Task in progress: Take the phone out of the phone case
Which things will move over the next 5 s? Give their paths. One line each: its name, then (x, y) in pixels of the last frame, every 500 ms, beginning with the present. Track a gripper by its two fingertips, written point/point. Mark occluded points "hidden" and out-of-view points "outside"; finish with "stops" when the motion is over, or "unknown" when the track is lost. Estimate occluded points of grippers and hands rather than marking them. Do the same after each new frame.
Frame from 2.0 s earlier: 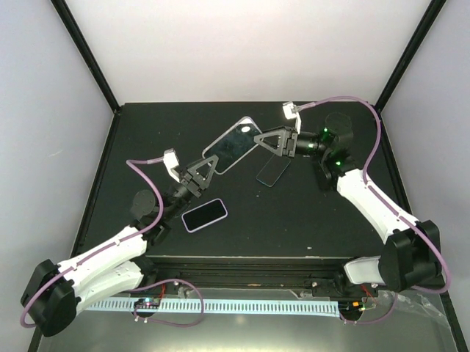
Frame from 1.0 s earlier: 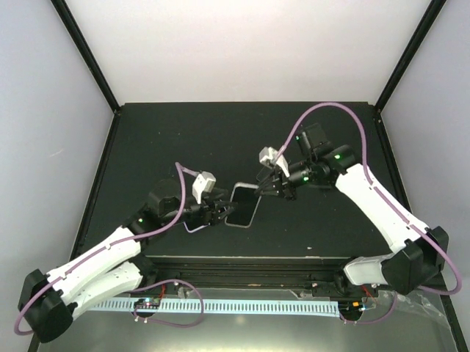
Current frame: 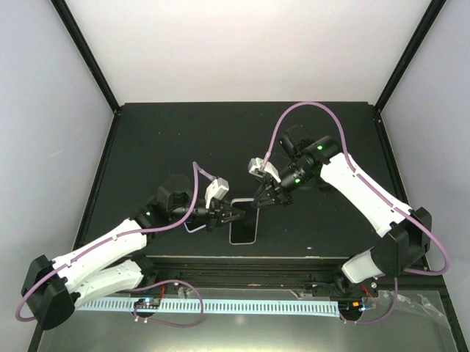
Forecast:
black phone with pinkish rim: (244, 221) (241, 215) (239, 199) (243, 203) (242, 206) (243, 208) (243, 210) (242, 211) (240, 208) (239, 206) (237, 193)
clear phone case with white ring: (244, 221) (241, 215) (239, 199) (243, 203) (242, 206) (243, 208) (243, 210) (242, 211) (240, 208) (239, 206) (237, 193)
robot's left gripper: (243, 212)/(244, 214) (239, 205)/(240, 207) (235, 186)/(235, 188) (239, 194)/(238, 196) (238, 194)/(238, 196) (239, 196)/(239, 198) (240, 197)/(239, 199) (241, 199)/(240, 201) (239, 196)/(238, 197) (239, 193)/(237, 194) (237, 180)/(236, 182)
robot's right gripper: (253, 205)/(253, 204) (253, 206)/(252, 195) (260, 217)/(259, 203) (259, 228)/(257, 218) (262, 237)/(259, 228) (262, 236)/(259, 227) (261, 234)/(259, 227) (258, 236)/(257, 231) (256, 233)/(254, 228) (255, 230)/(253, 224) (252, 215)/(252, 204)

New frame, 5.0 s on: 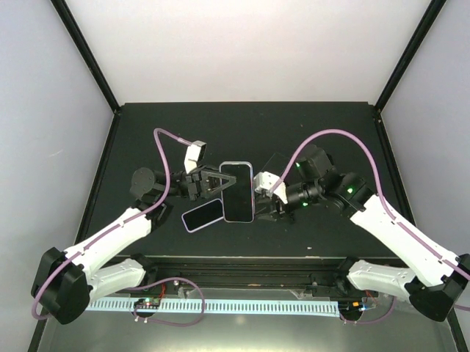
black phone with pinkish rim: (237, 192) (240, 186) (242, 179) (252, 183) (255, 187) (260, 187) (260, 189) (259, 186) (259, 182) (257, 181) (234, 166)
clear phone case with white ring: (237, 192) (240, 186) (242, 179) (252, 183) (255, 187) (260, 187) (261, 189) (260, 186) (259, 183) (259, 182) (267, 180)
robot's left gripper: (237, 180)/(236, 181) (236, 171)/(235, 172) (241, 168)/(241, 169) (244, 169)/(254, 170) (224, 175)/(244, 180) (240, 198)/(261, 211) (252, 191)/(270, 205) (250, 191)/(263, 201) (250, 194)/(255, 198) (248, 193)/(250, 195) (224, 180)/(226, 181)
robot's right gripper: (252, 215)/(252, 203) (251, 190)/(254, 179) (249, 185)/(250, 182) (260, 191)/(260, 191) (261, 192)/(262, 192) (267, 195)/(267, 196) (267, 197)/(267, 198) (265, 196)/(266, 196) (263, 194)/(264, 194) (261, 194)/(261, 194) (274, 188)/(275, 188)

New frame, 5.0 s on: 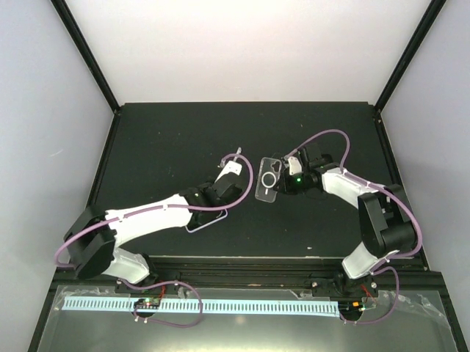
black phone with pinkish rim: (232, 165) (237, 160) (241, 160) (241, 164) stops
clear phone case with white ring: (268, 180) (290, 162) (299, 158) (301, 158) (303, 160) (303, 170) (301, 184) stops
robot's left gripper: (224, 180)/(226, 181) (232, 168)/(234, 169) (235, 170)/(236, 171) (236, 171)/(241, 177) (230, 173)/(243, 183) (211, 155)/(237, 169) (184, 173)/(211, 188) (189, 178)/(215, 191) (180, 193)/(205, 200) (187, 207)/(211, 207) (199, 237)/(222, 237)
robot's right gripper: (275, 188)/(275, 188) (303, 168)/(303, 168) (303, 168)/(304, 168) (306, 168)/(306, 168) (309, 167)/(309, 167) (311, 177)/(311, 177) (310, 189)/(310, 189) (312, 179)/(319, 179) (301, 180)/(311, 174) stops

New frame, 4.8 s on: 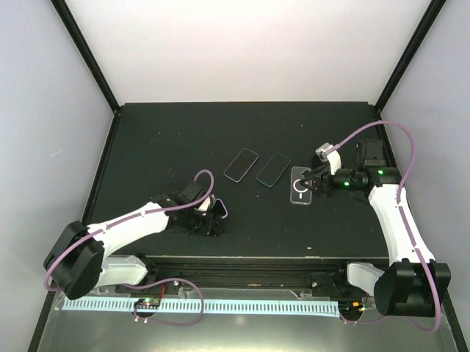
phone in lavender case: (204, 216) (203, 208) (206, 180) (208, 175) (209, 175) (201, 187) (187, 188) (187, 188) (187, 188) (187, 189) (193, 193)
robot's left gripper: (202, 230)/(223, 231) (196, 227)/(220, 224) (195, 190)/(219, 183) (189, 172)/(212, 164) (215, 153)/(216, 153) (214, 177)/(214, 177) (186, 184)/(212, 183) (179, 167)/(204, 168) (179, 171)/(203, 174) (181, 178)/(204, 181) (184, 185)/(205, 188)

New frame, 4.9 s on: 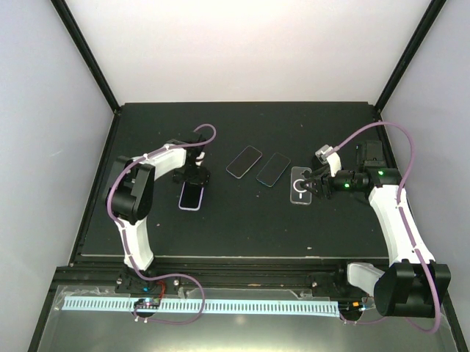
phone in lavender case: (192, 192) (195, 200) (233, 180) (232, 165) (232, 160) (238, 160) (240, 174) (238, 180) (239, 186) (239, 193) (239, 197)
robot's left gripper: (184, 184)/(205, 188) (188, 192)/(208, 194) (225, 171)/(242, 170) (220, 153)/(238, 148) (220, 154)/(237, 149) (206, 147)/(225, 143) (229, 161)/(232, 165) (233, 166)/(233, 170) (234, 172)/(234, 173) (236, 181)/(236, 183) (236, 183)/(236, 185)
robot's right gripper: (302, 184)/(310, 176) (302, 183)/(311, 175) (284, 174)/(293, 166) (248, 183)/(257, 174) (237, 179)/(241, 175) (246, 177)/(247, 176) (251, 194)/(251, 193) (251, 197)/(251, 196) (252, 202)/(252, 195) (264, 218)/(261, 206) (258, 221)/(256, 208)

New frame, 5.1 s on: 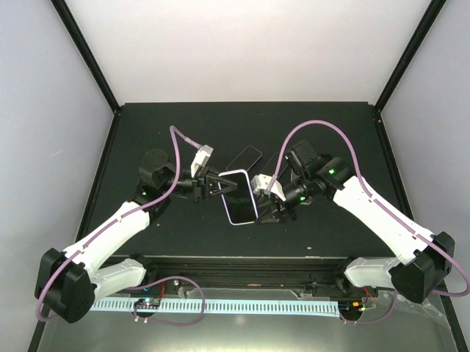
phone in lavender case: (239, 197) (238, 198) (237, 200) (236, 200) (236, 200) (236, 200) (236, 200) (237, 199) (239, 191) (238, 186) (239, 183)
robot's left gripper: (236, 184)/(236, 185) (236, 184)/(235, 186) (237, 186)/(236, 187) (236, 187)/(235, 189) (235, 188)/(234, 189) (235, 187)/(235, 188) (236, 187)/(235, 188) (237, 186)/(237, 187) (238, 179)/(237, 181) (237, 175)/(237, 176) (238, 174)/(238, 176)
robot's right gripper: (256, 223)/(254, 210) (255, 223)/(253, 215) (254, 224)/(253, 219) (253, 226)/(252, 222) (253, 226)/(251, 222) (253, 225)/(252, 220) (253, 224)/(251, 219) (255, 220)/(253, 213) (257, 208)/(257, 200) (252, 199)/(254, 191) (248, 193)/(249, 186)

